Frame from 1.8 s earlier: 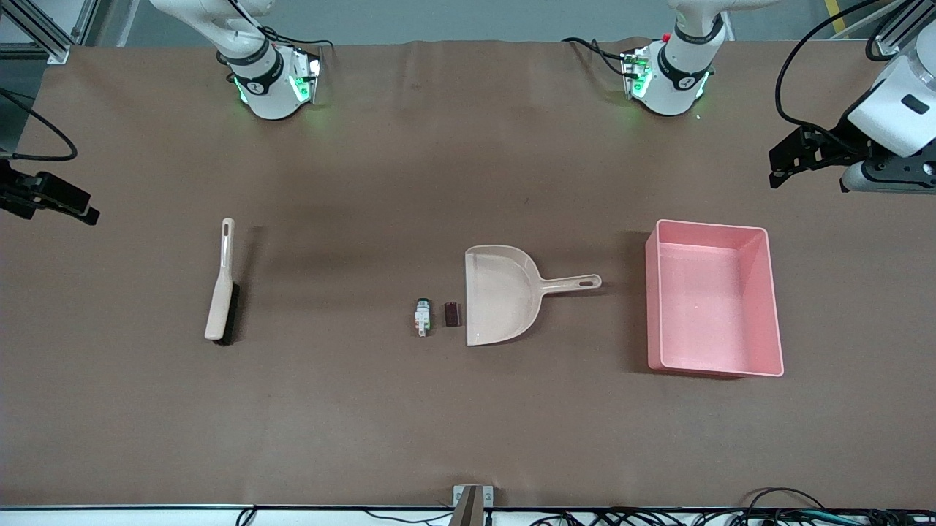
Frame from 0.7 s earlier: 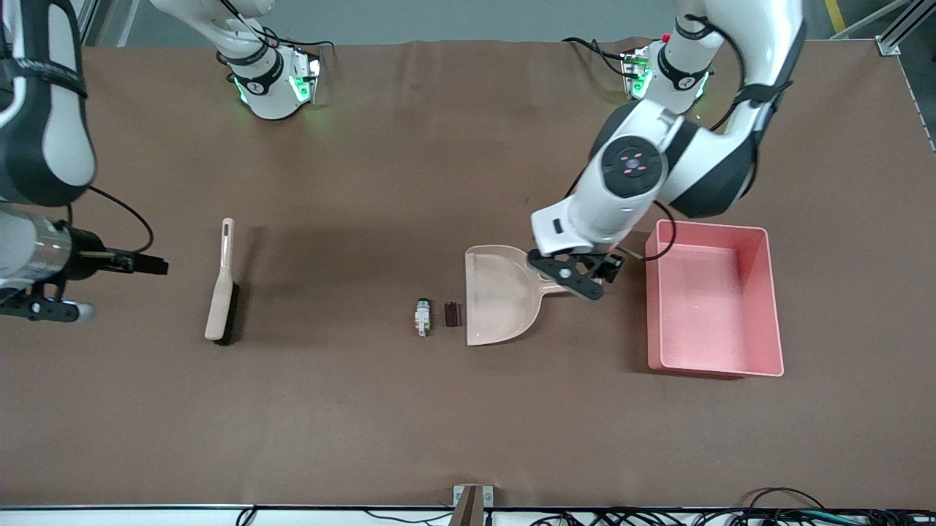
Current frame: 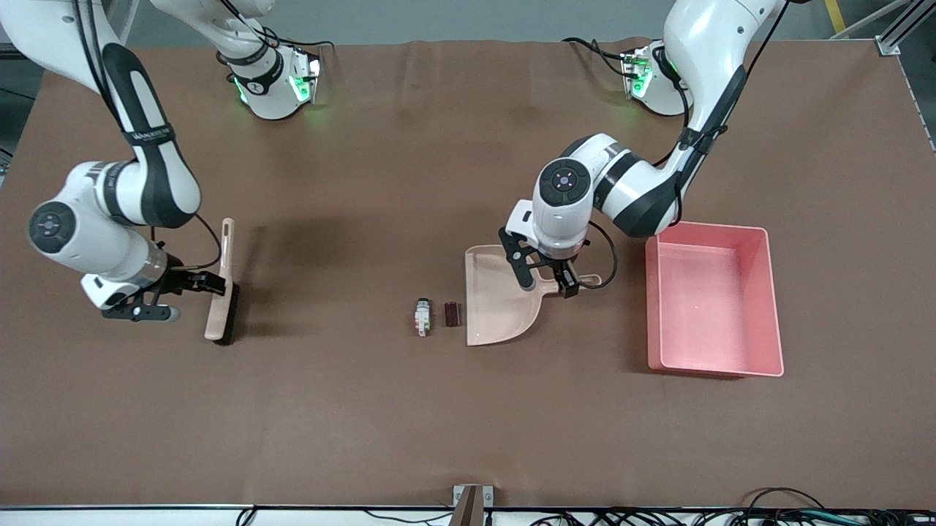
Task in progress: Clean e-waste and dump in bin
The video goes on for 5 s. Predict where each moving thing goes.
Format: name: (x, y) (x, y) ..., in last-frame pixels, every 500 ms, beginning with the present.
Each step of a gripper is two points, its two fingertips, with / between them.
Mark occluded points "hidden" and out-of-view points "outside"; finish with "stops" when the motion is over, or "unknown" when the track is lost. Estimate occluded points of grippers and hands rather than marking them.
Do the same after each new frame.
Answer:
beige hand brush: (222, 286) (222, 286) (222, 286) (223, 286) (231, 285) (268, 286) (304, 287) (342, 290) (375, 289) (407, 285) (430, 280)
white and orange electronic part: (423, 317) (423, 317) (423, 317) (423, 317) (423, 317) (423, 317) (423, 317) (423, 317) (423, 317) (427, 318) (442, 316)
robot's left gripper: (545, 257)/(560, 289) (553, 259)/(561, 289) (553, 266)/(559, 296) (553, 273)/(557, 298) (550, 276)/(552, 297) (549, 282)/(550, 294) (559, 280)/(560, 293) (552, 290)/(553, 303) (543, 288)/(543, 301) stops
robot's right gripper: (179, 291)/(219, 292) (200, 292)/(237, 293) (205, 291)/(238, 292) (215, 292)/(232, 292) (218, 291)/(235, 291) (238, 295)/(255, 294) (289, 293)/(306, 293) (332, 296)/(349, 297) (370, 295)/(387, 296) (397, 291)/(413, 292) (426, 284)/(442, 285)

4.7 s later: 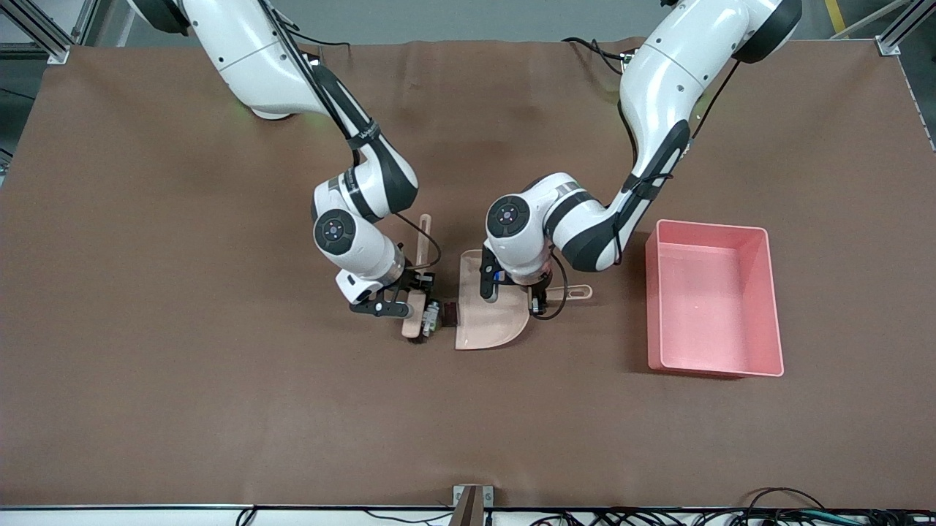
beige hand brush: (418, 283) (437, 278) (452, 272) (463, 271) (446, 278) (358, 296) (265, 290) (209, 289) (218, 287) stops
beige dustpan: (506, 298) (505, 299) (505, 300) (505, 300) (505, 300) (501, 305) (485, 317) (489, 343) (586, 382) (684, 383) (761, 353)
white and orange electronic part: (430, 319) (449, 314) (464, 313) (472, 310) (470, 318) (467, 325) (451, 337) (461, 355) (577, 372) (671, 362) (745, 330)
dark cylindrical capacitor: (449, 314) (461, 314) (497, 321) (508, 321) (487, 314) (491, 321) (489, 335) (505, 357) (606, 381) (699, 371) (773, 339)
robot's left gripper: (542, 291)/(542, 304) (541, 292)/(541, 304) (541, 292)/(541, 304) (541, 292)/(541, 304) (541, 292)/(541, 304) (536, 296)/(537, 309) (519, 308)/(520, 320) (527, 330)/(530, 343) (628, 360)/(637, 375) (728, 357)/(739, 372) (829, 333)/(840, 349)
robot's right gripper: (410, 289)/(426, 290) (430, 283)/(446, 283) (444, 278)/(460, 278) (458, 274)/(474, 274) (440, 282)/(456, 283) (351, 302)/(368, 301) (252, 287)/(271, 288) (197, 292)/(215, 293) (211, 290)/(227, 291) (196, 297)/(227, 299) (142, 293)/(186, 296)

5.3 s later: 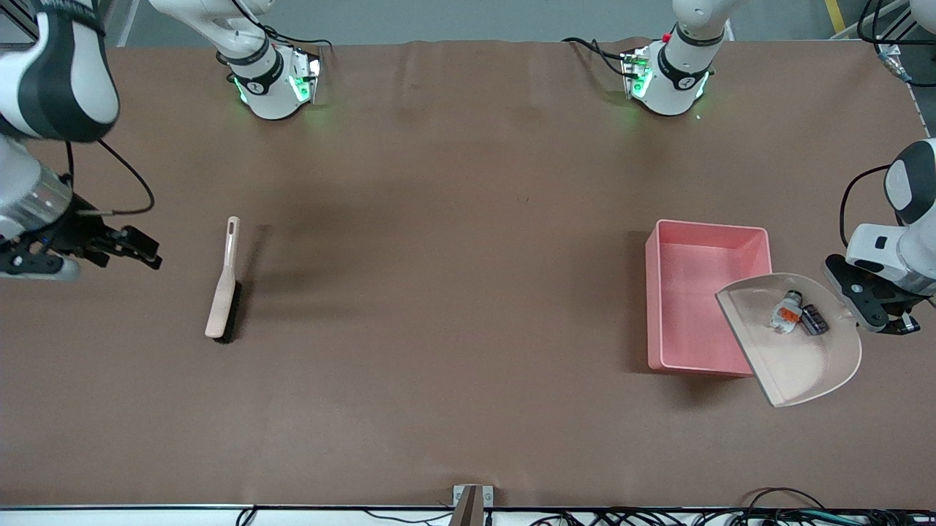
beige dustpan: (804, 335) (810, 322) (810, 320) (770, 326) (667, 327) (589, 323) (565, 311) (541, 299) (526, 291) stops
white and orange electronic part: (787, 311) (783, 300) (729, 290) (667, 285) hidden hidden hidden hidden (665, 283) stops
dark cylindrical capacitor: (815, 320) (807, 307) (746, 303) (679, 313) hidden hidden hidden hidden (664, 308) stops
robot's left gripper: (846, 310)/(857, 325) (861, 302)/(869, 317) (872, 303)/(877, 319) (853, 323)/(857, 340) (732, 322)/(737, 338) (607, 311)/(608, 326) (569, 293)/(570, 307) (564, 284)/(564, 297) (561, 280)/(562, 293) (561, 283)/(561, 296) (565, 283)/(569, 312)
robot's right gripper: (109, 264)/(157, 266) (26, 216)/(85, 219) (29, 211)/(88, 214) (8, 189)/(69, 193) (12, 184)/(74, 186) (9, 184)/(71, 187) (15, 189)/(75, 192) stops

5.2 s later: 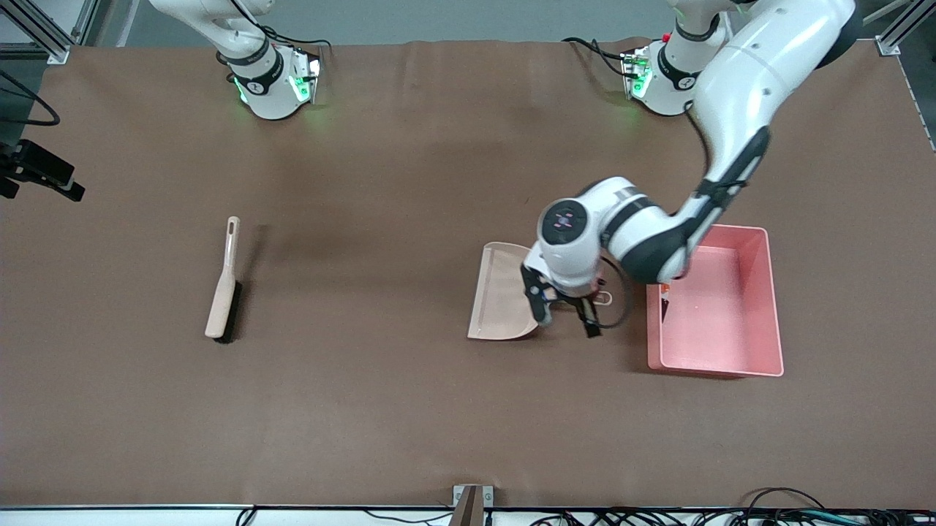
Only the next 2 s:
robot's left gripper: (579, 292)/(591, 328) (697, 313)/(749, 342) (729, 278)/(793, 294) (780, 233)/(850, 240) (804, 180)/(870, 182)

